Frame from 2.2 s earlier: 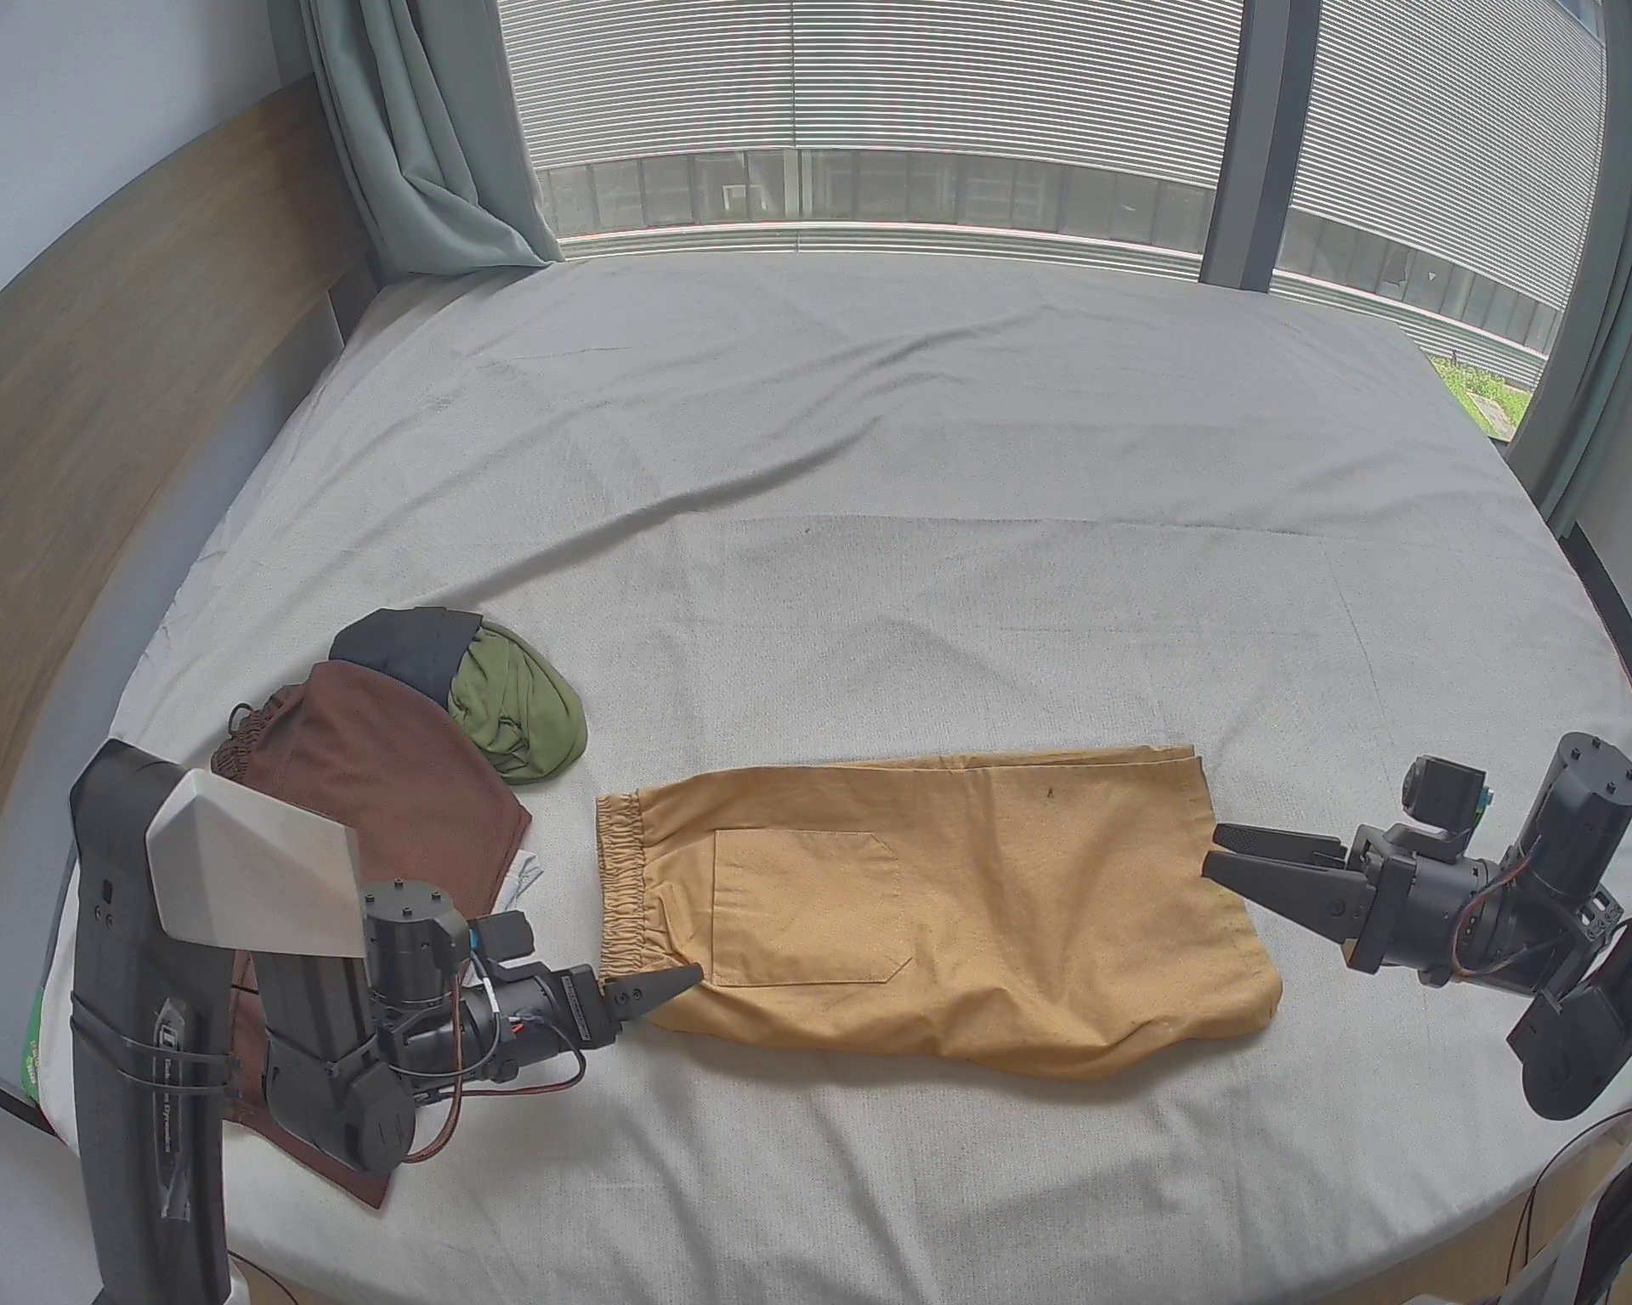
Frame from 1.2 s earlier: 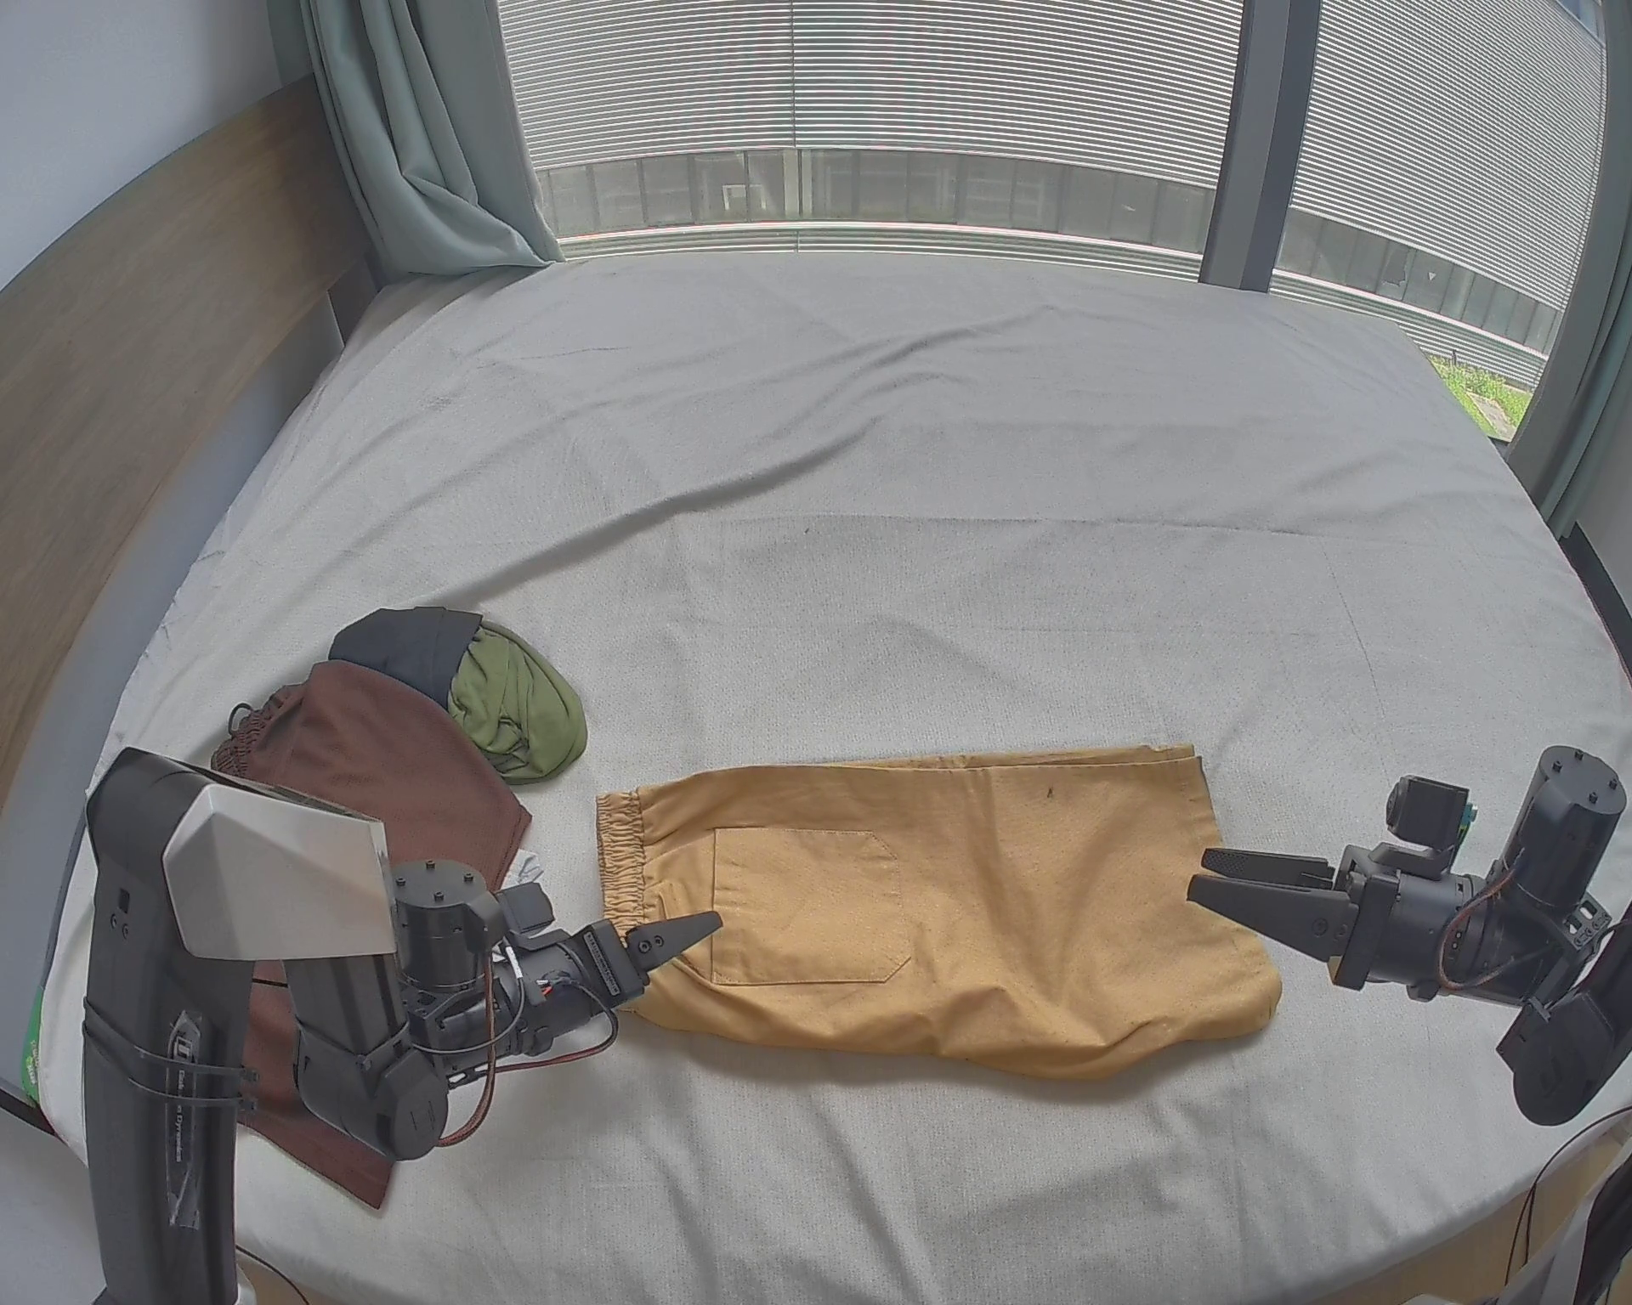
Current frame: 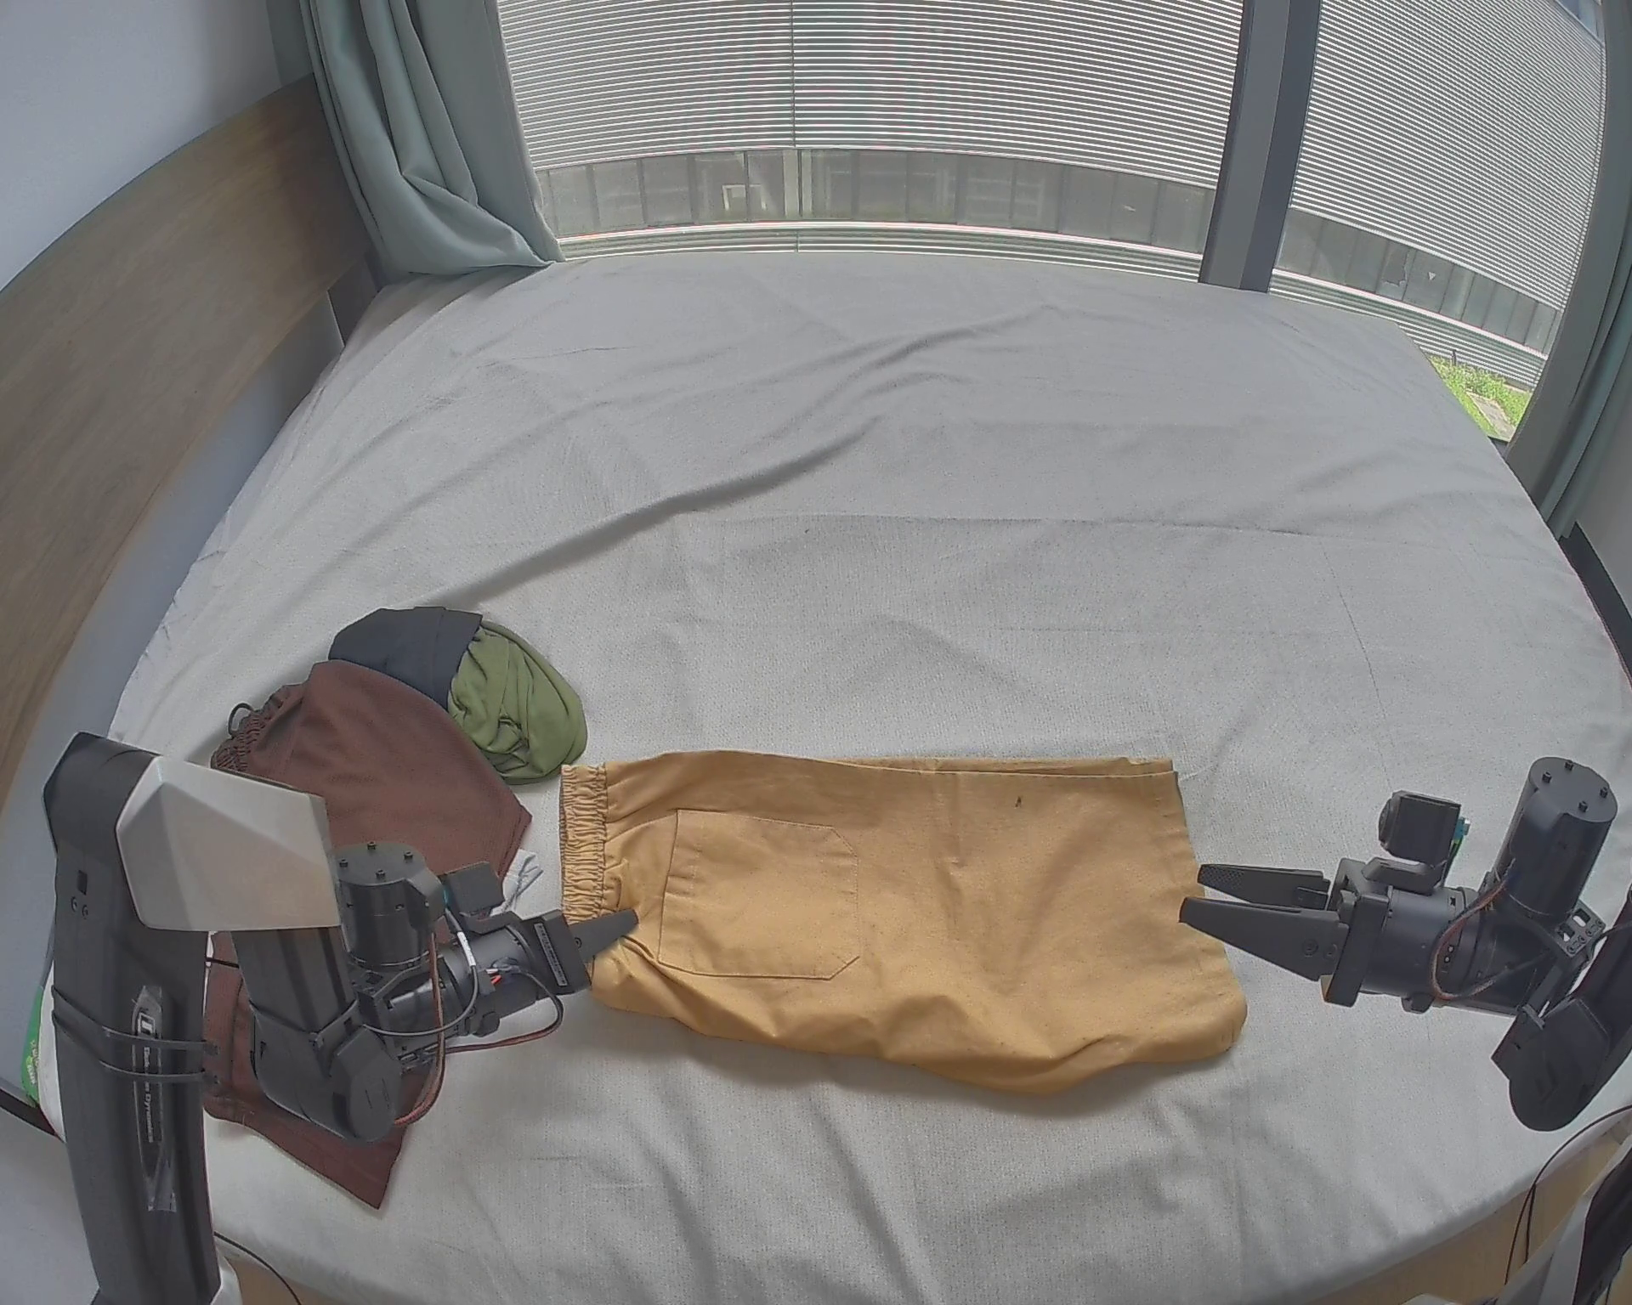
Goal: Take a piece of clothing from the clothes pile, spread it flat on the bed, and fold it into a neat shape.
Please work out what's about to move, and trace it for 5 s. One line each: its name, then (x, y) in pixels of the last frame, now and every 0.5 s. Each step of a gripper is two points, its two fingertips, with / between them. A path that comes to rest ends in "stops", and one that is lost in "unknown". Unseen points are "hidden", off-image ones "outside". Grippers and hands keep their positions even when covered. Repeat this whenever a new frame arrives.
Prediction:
tan shorts: (908, 912) (879, 911) (849, 910) (855, 911) (861, 912) (873, 912) (896, 912) (922, 913) (945, 918) (967, 922) (977, 928)
robot's left gripper: (617, 921)/(630, 918) (586, 897)/(597, 894) (553, 875)/(563, 871) (539, 865)/(549, 861) (585, 870)/(596, 870) (647, 859)/(659, 861) (725, 858)/(738, 861) (789, 856)/(802, 860) (872, 867)/(885, 871) (932, 904)/(946, 910) (975, 917)/(989, 921)

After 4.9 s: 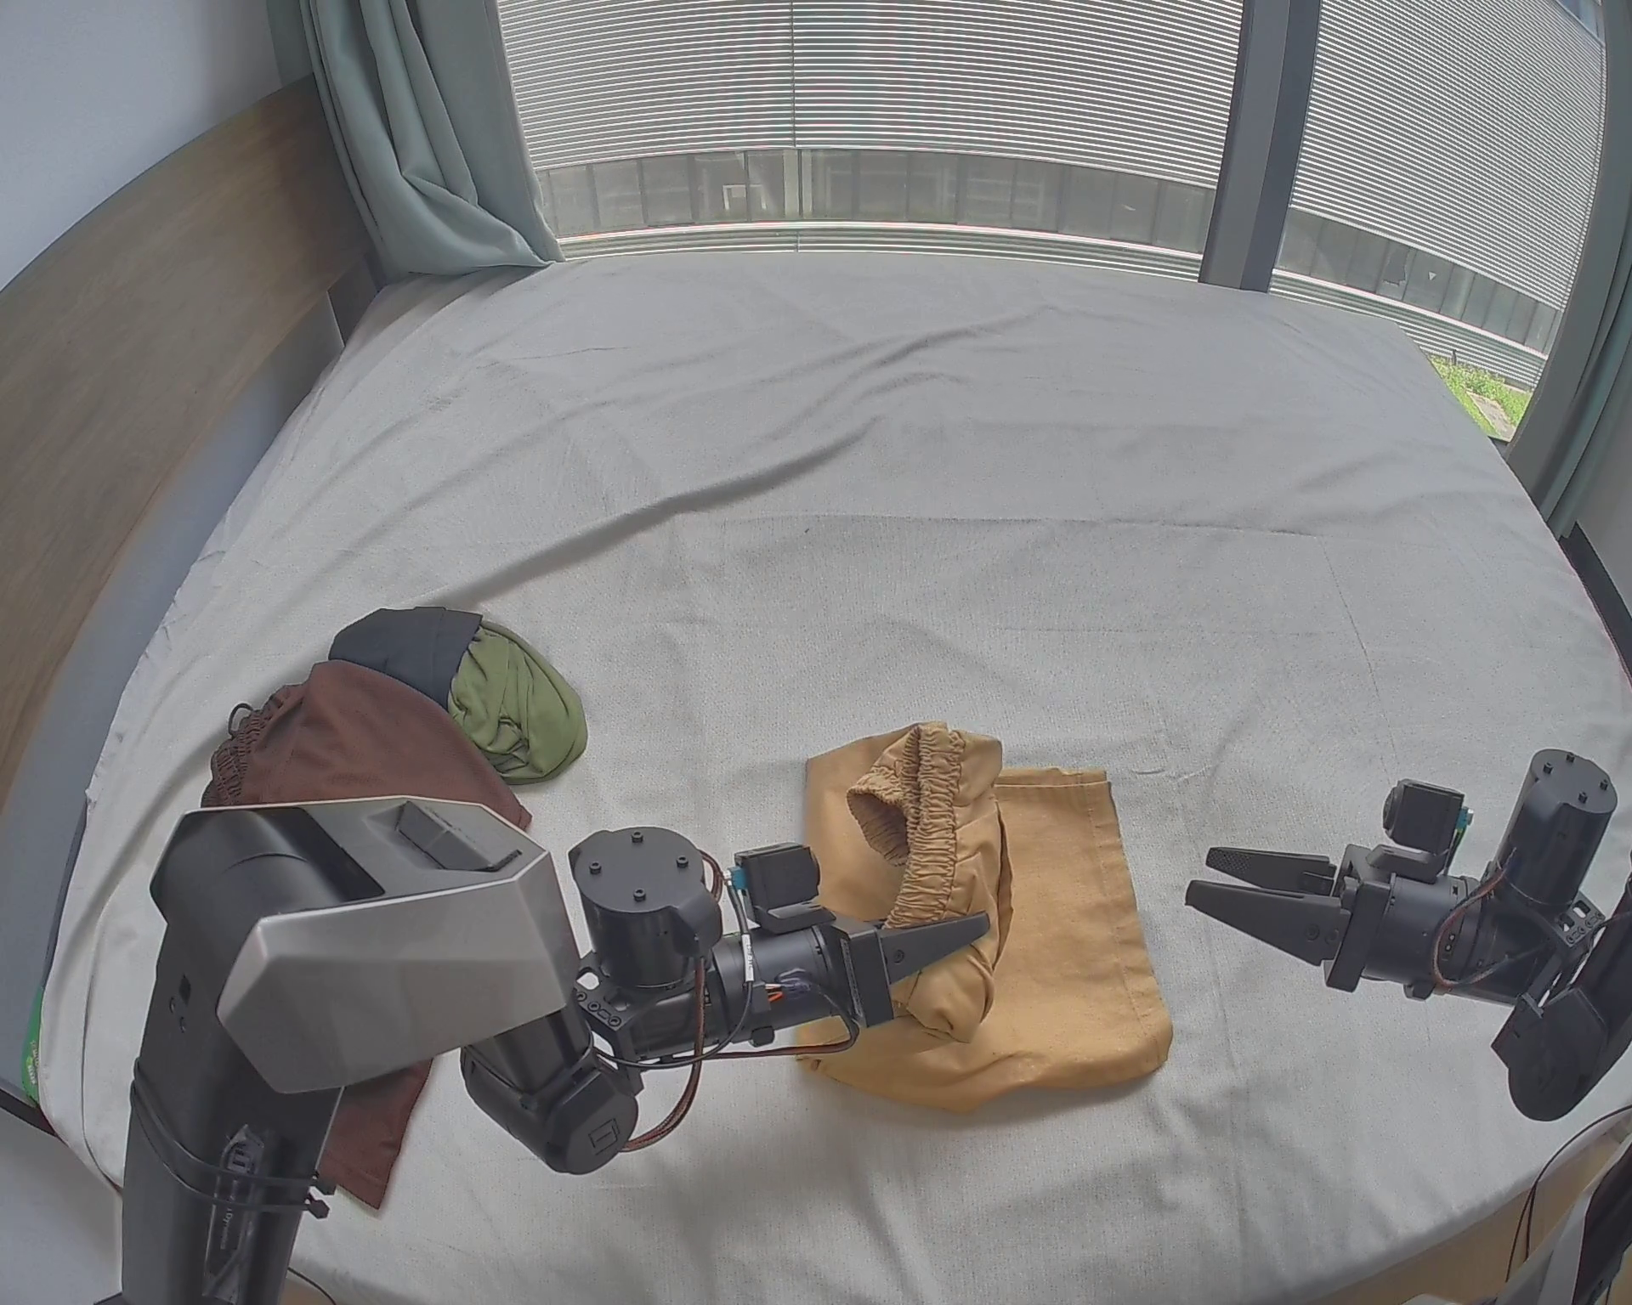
robot's left gripper: (969, 920)/(982, 923) (996, 913)/(1010, 917) (987, 901)/(1067, 924) (936, 842)/(1020, 860) (785, 818)/(866, 839) (612, 810)/(680, 852) (524, 824)/(590, 894) (502, 833)/(558, 942) (509, 828)/(552, 954) stops
robot's right gripper: (1192, 889)/(1212, 852) (1193, 883)/(1213, 848) (1194, 883)/(1214, 847) (1180, 901)/(1203, 865) (1171, 916)/(1195, 879) (1161, 935)/(1186, 894) (1150, 961)/(1178, 914) (1144, 975)/(1175, 931) (1135, 991)/(1169, 951) (1133, 1018)/(1173, 982) (1131, 1033)/(1174, 1003)

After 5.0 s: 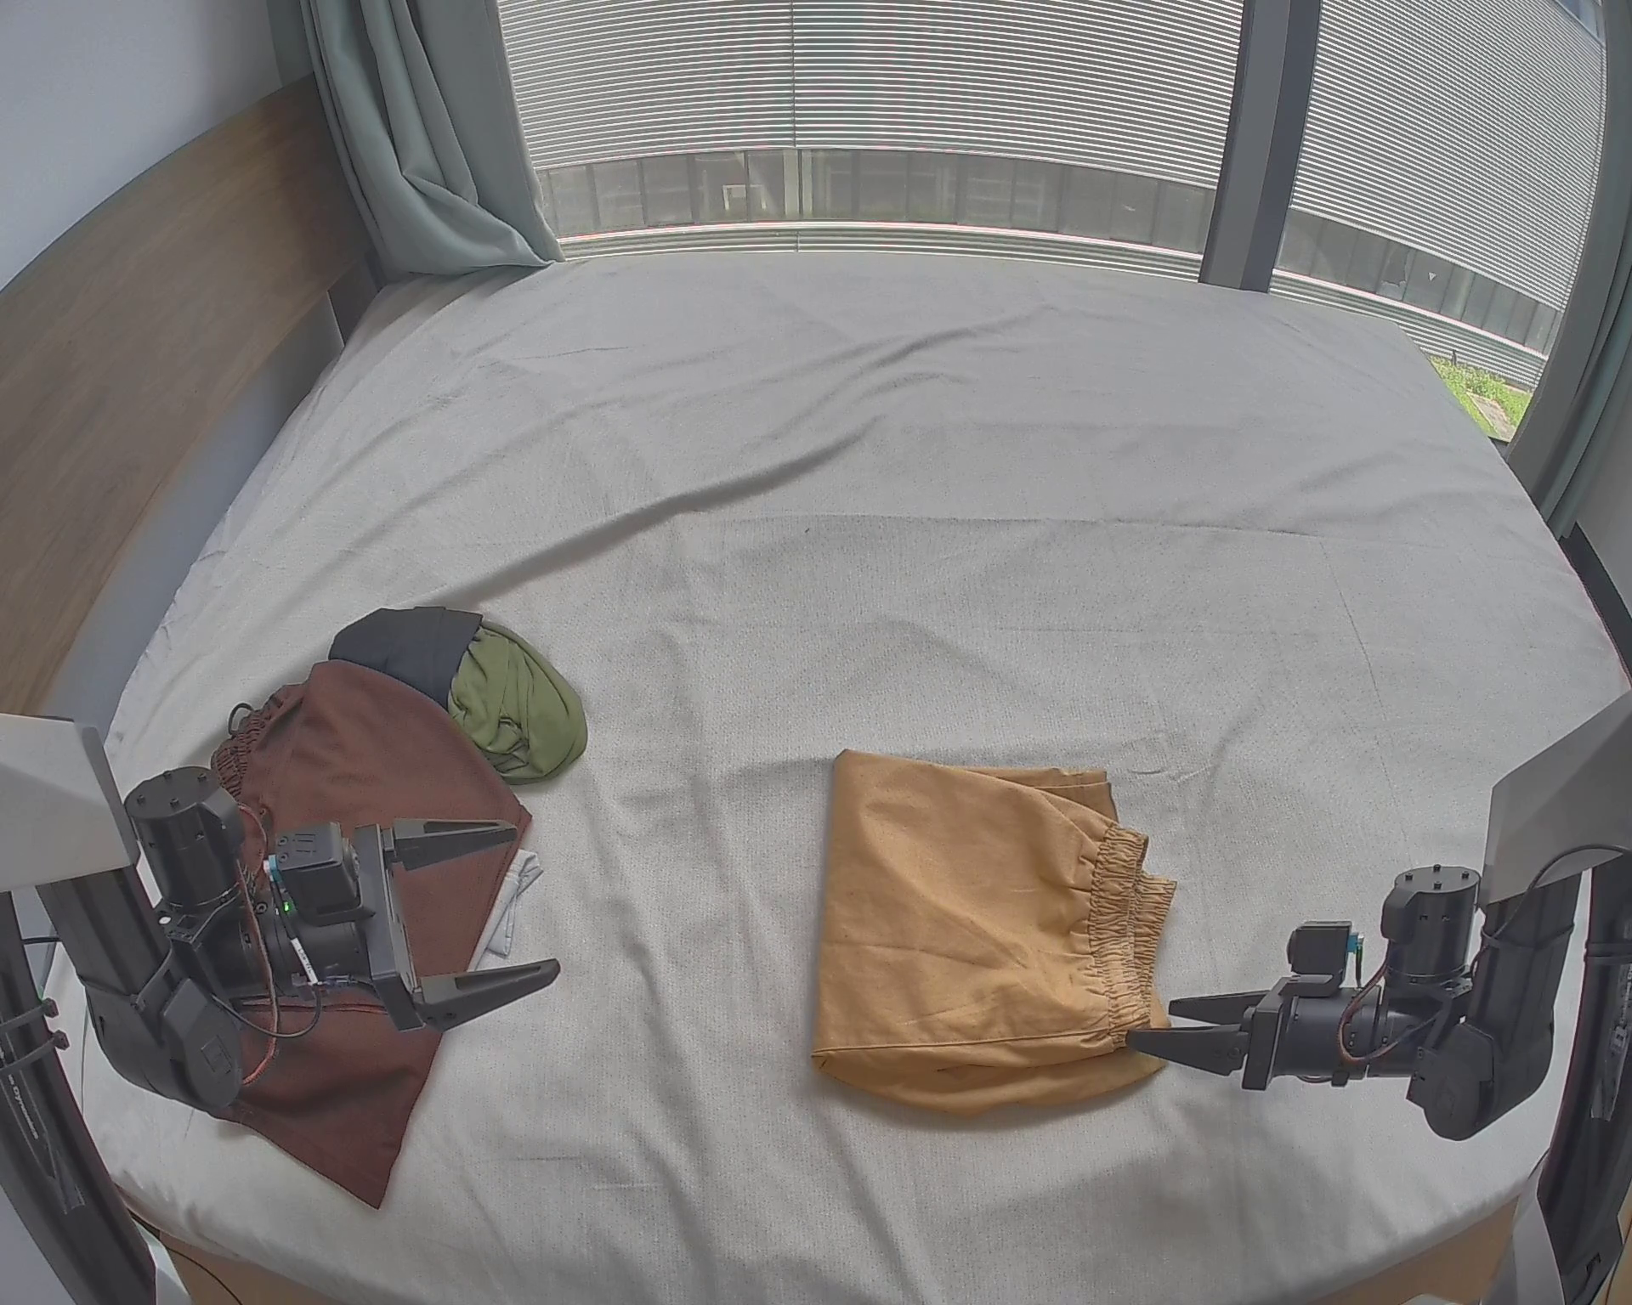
tan shorts: (987, 935) (987, 935) (987, 935) (987, 935) (987, 935) (984, 933) (984, 930) (979, 918) (966, 892) (954, 854) (941, 816)
robot's left gripper: (515, 837)/(554, 966) (520, 848)/(559, 978) (521, 849)/(559, 979) (521, 854)/(559, 984) (521, 855)/(560, 984) (523, 857)/(561, 987) (523, 860)/(561, 988) (528, 870)/(565, 999) (534, 878)/(570, 1009) (542, 886)/(577, 1019) (548, 893)/(582, 1027)
robot's right gripper: (1131, 1033)/(1174, 1003) (1125, 1041)/(1168, 1019) (1093, 1045)/(1136, 1024) (1044, 1023)/(1092, 1000) (1040, 1022)/(1089, 998) (1051, 1016)/(1079, 1002) (1059, 1011)/(1068, 1006) (1051, 962)/(1059, 956) (1038, 901)/(1044, 893) (1031, 827)/(1037, 821) (1024, 774)/(1028, 768)

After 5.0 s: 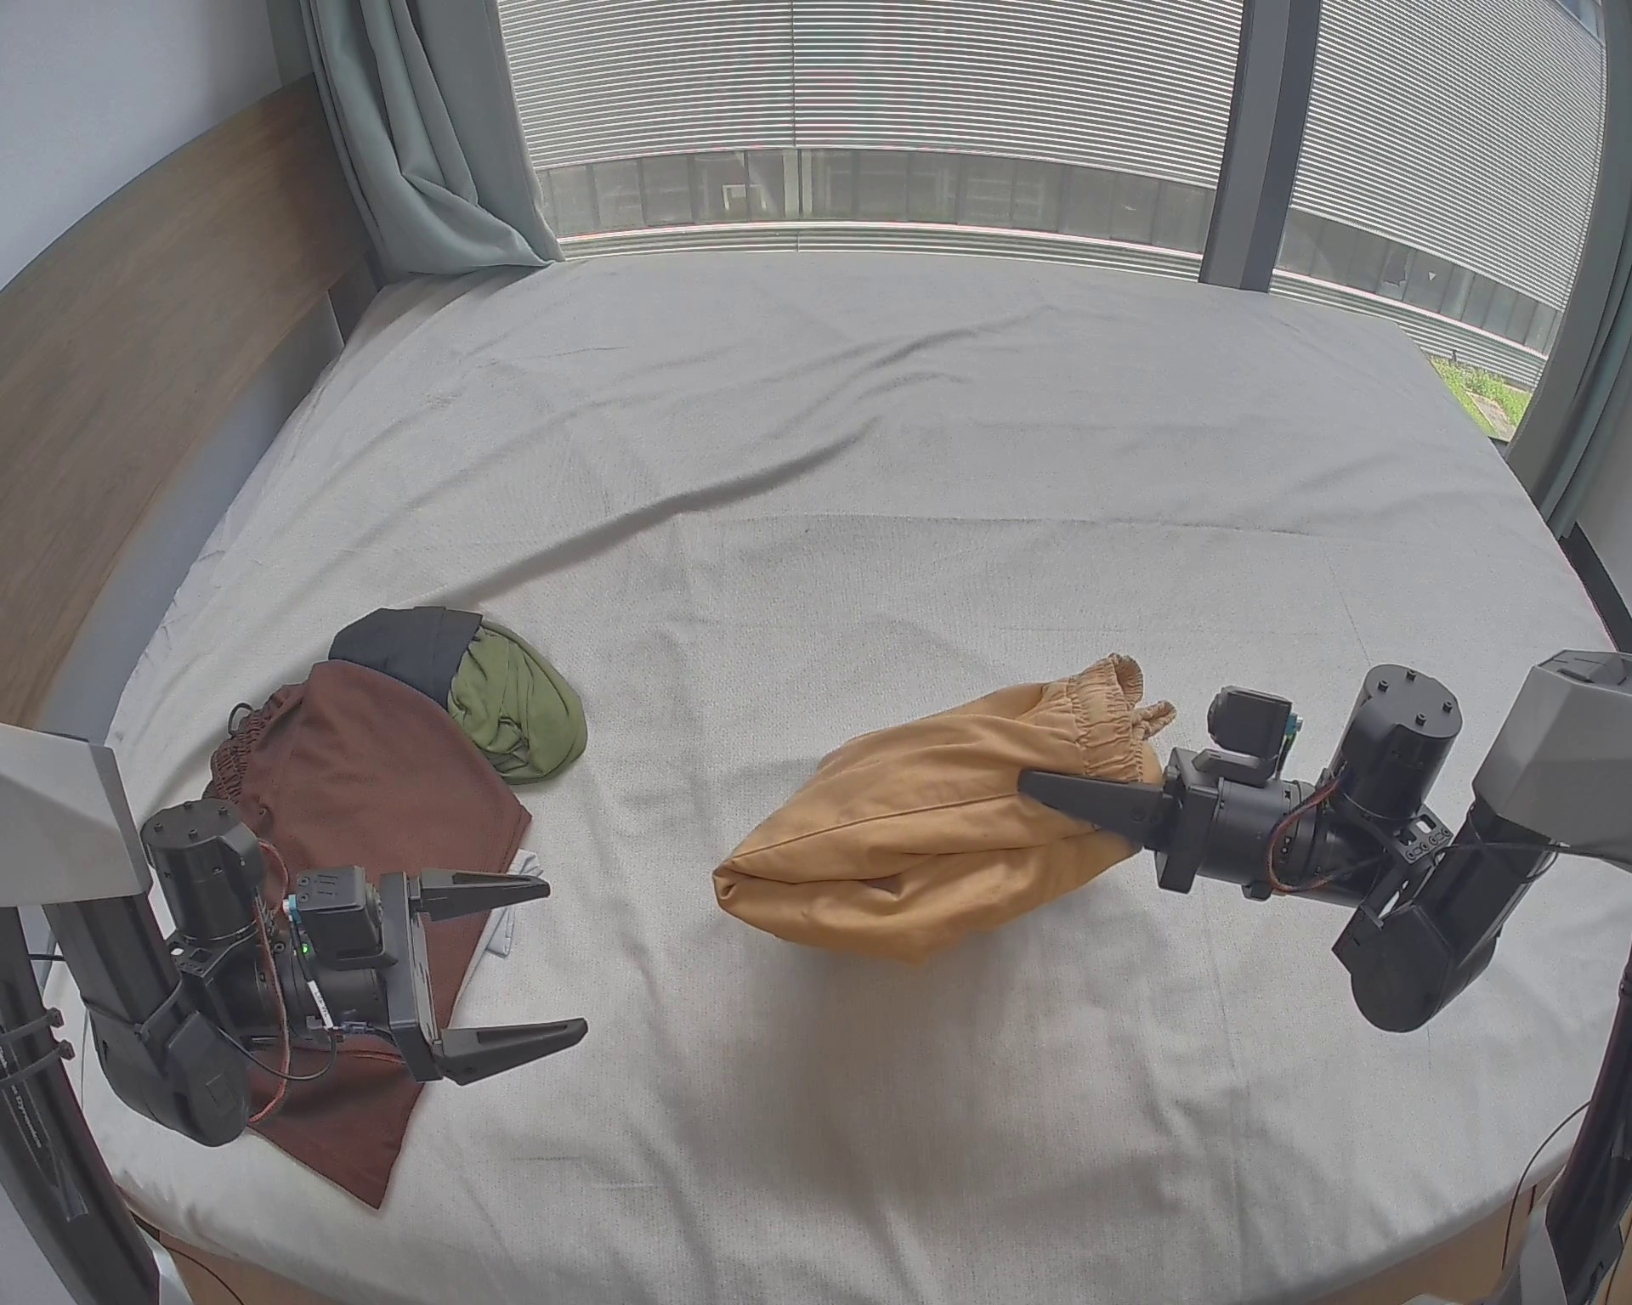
tan shorts: (941, 816) (932, 782) (923, 749) (915, 731) (907, 736) (902, 726) (897, 677) (893, 664) (894, 738) (899, 790) (904, 799)
robot's right gripper: (1024, 774)/(1028, 768) (1005, 723)/(1009, 717) (1001, 711)/(1004, 706) (987, 645)/(989, 641) (977, 676)/(979, 673) (973, 690)/(976, 687) (974, 622)/(976, 620) (965, 589)/(967, 587) (970, 705)/(972, 703) (974, 825)/(979, 821) (977, 840)/(983, 836)

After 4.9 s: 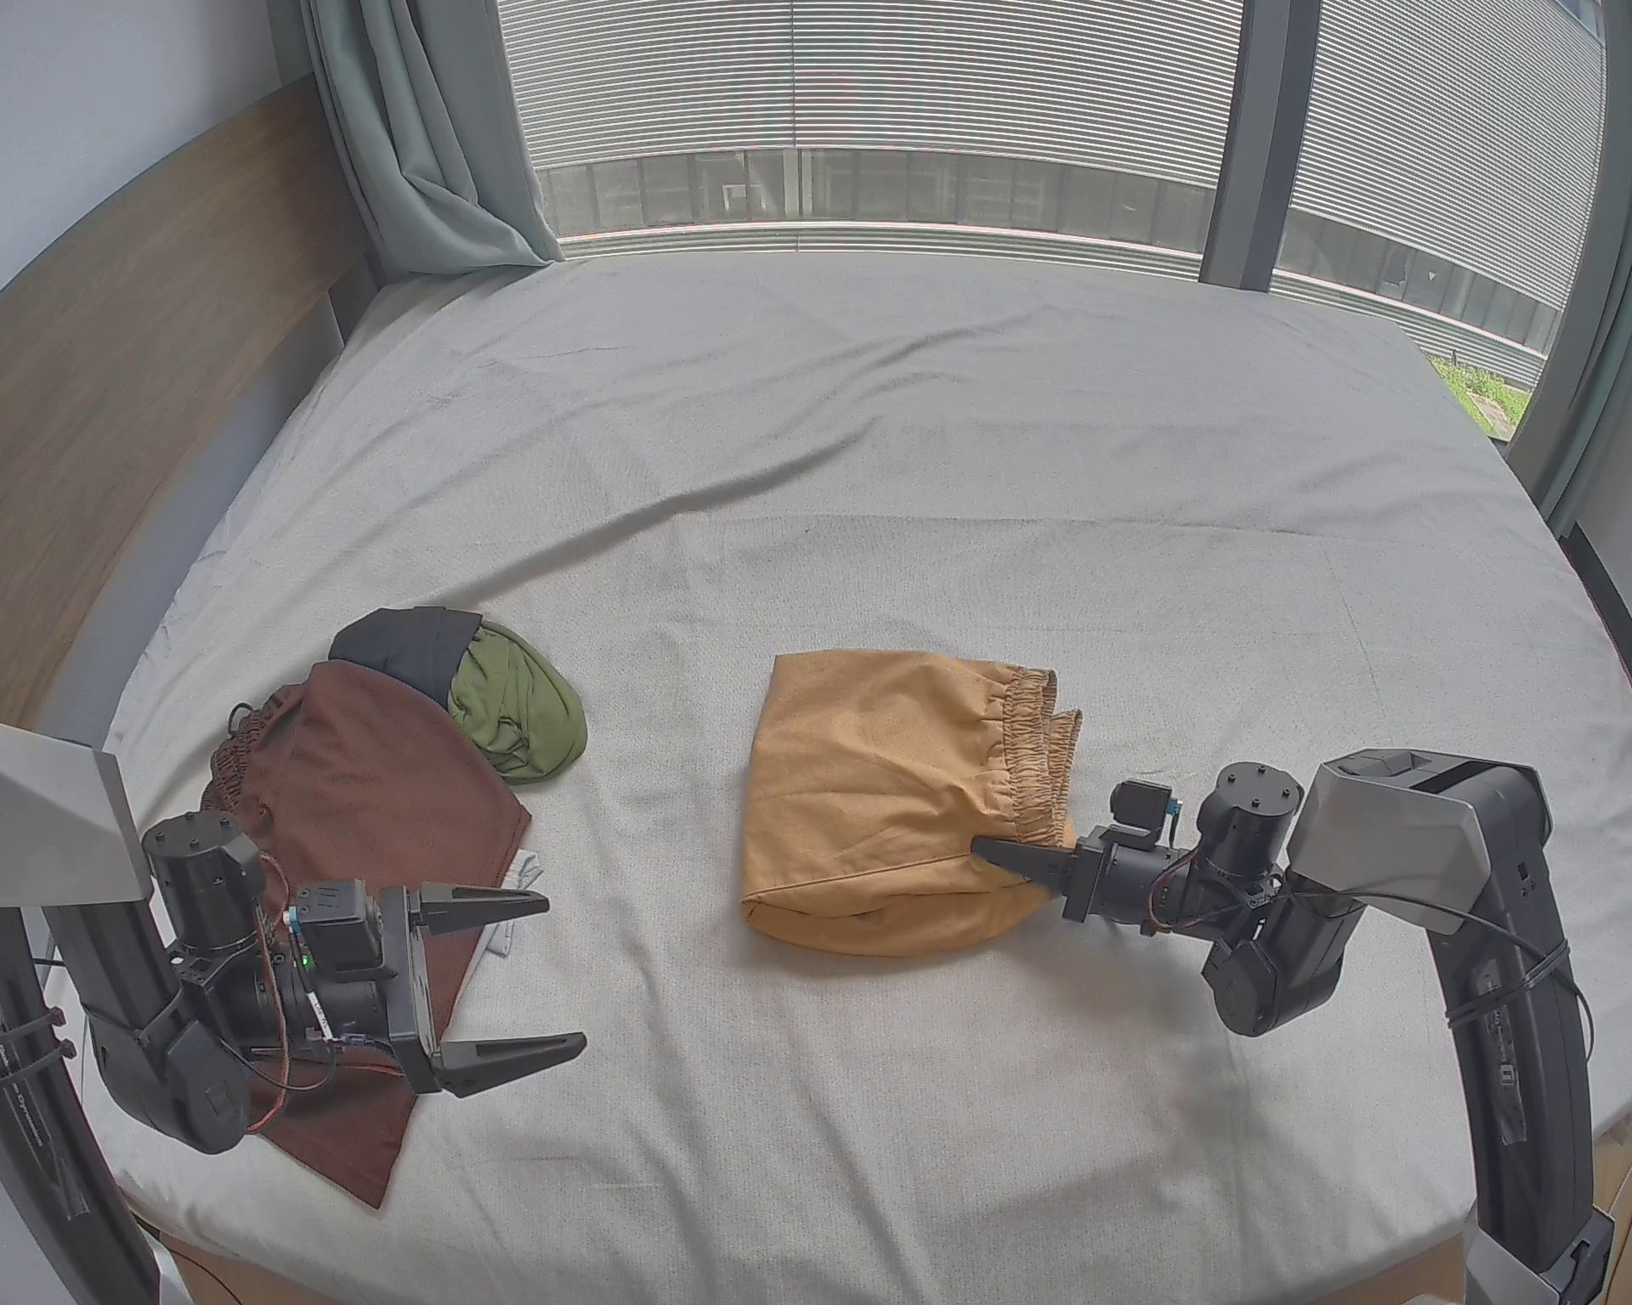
robot's left gripper: (547, 908)/(581, 1041) (548, 907)/(581, 1039) (552, 909)/(585, 1042) (552, 909)/(586, 1042) (550, 908)/(584, 1040) (550, 909)/(584, 1041) (561, 909)/(593, 1049) (552, 925)/(580, 1111) (515, 945)/(547, 1189) (435, 916)/(487, 1177) (307, 1009)/(383, 1258)
robot's right gripper: (978, 839)/(983, 836) (973, 872)/(1010, 852) (1077, 849)/(1115, 829) (1056, 736)/(1088, 715) (984, 806)/(1020, 786) (975, 848)/(1013, 826) (1028, 779)/(1066, 750) (1221, 794)/(1271, 725) (1411, 834)/(1453, 721) (1511, 1033)/(1551, 886) (1499, 1189)/(1564, 1051)

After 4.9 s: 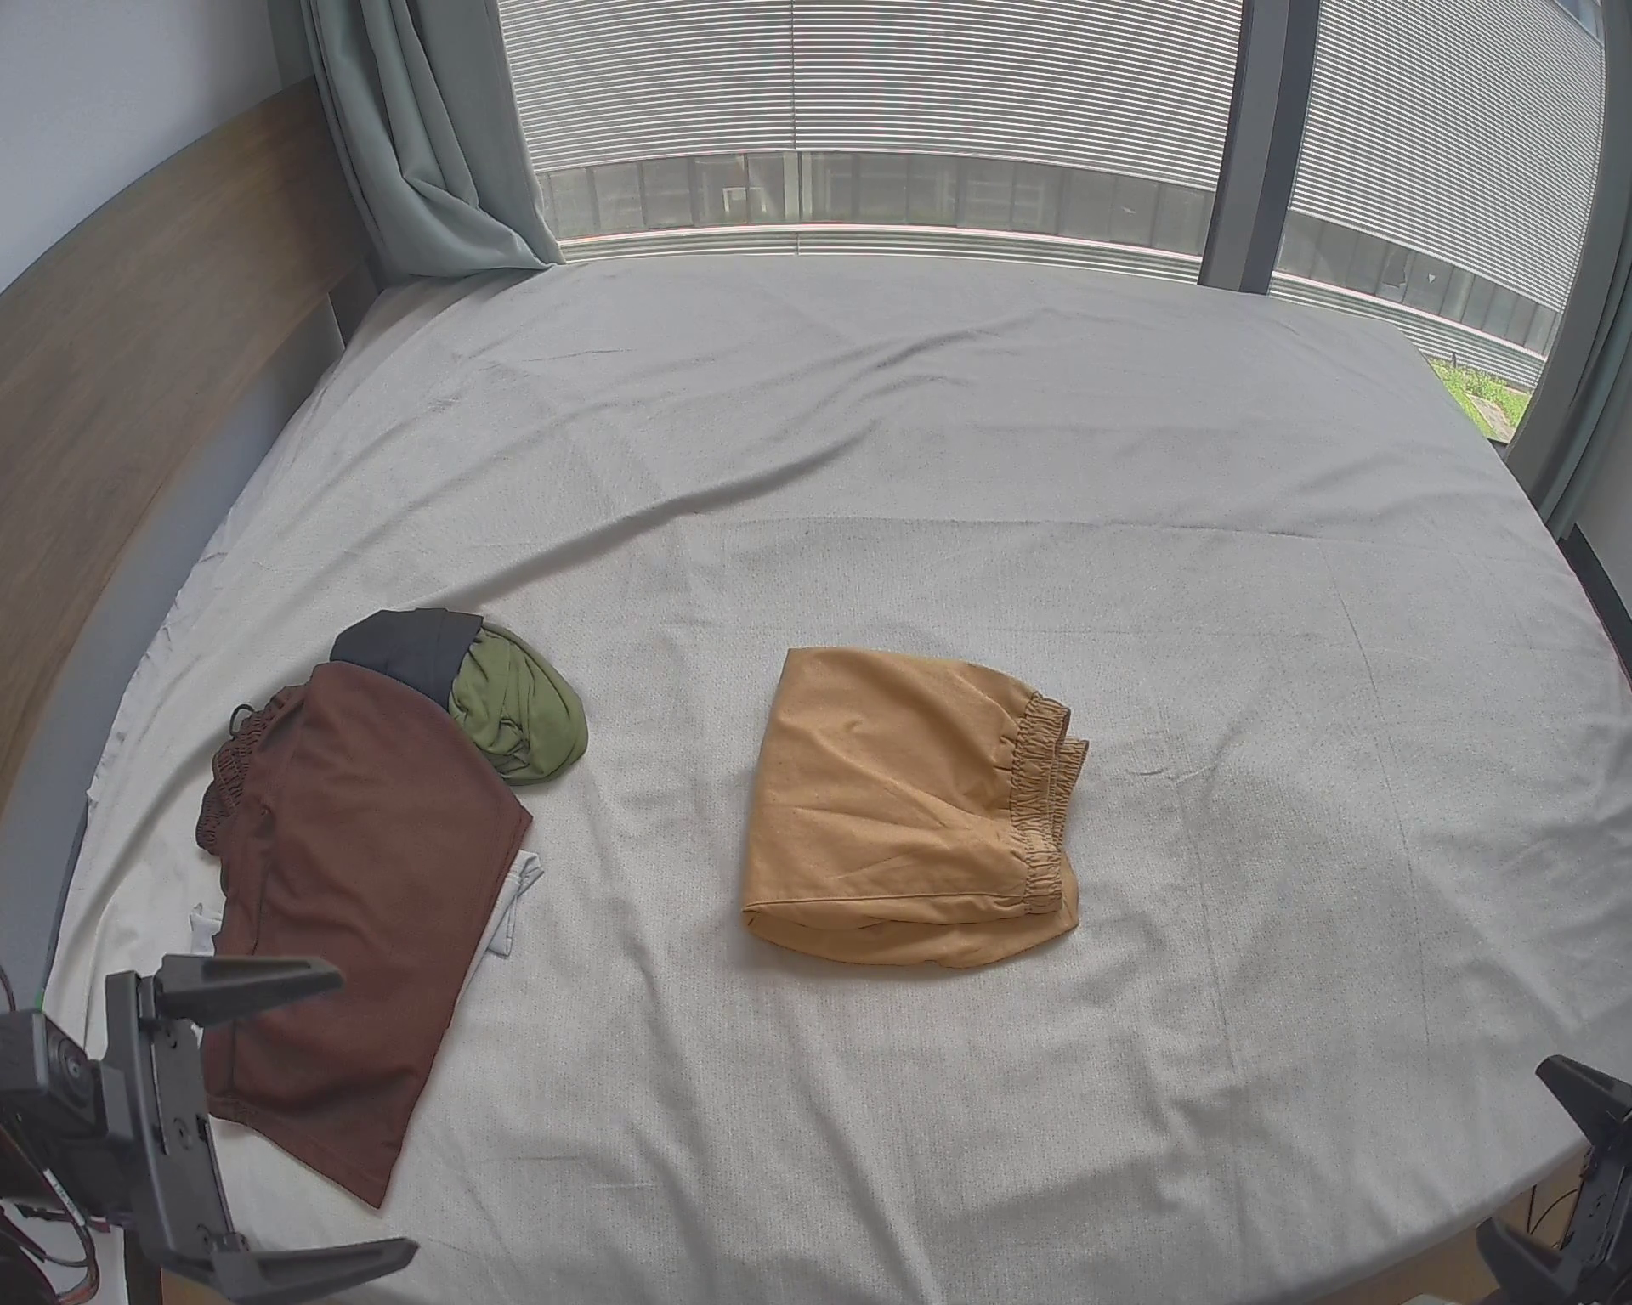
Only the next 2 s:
robot's left gripper: (334, 979)/(402, 1236) (236, 1123)/outside (162, 1106)/(326, 1249) (189, 1155)/outside (68, 1091)/(183, 1152)
robot's right gripper: (1487, 1219)/(1544, 1064) (1543, 1092)/(1622, 1019) (1537, 1093)/(1622, 1033) stops

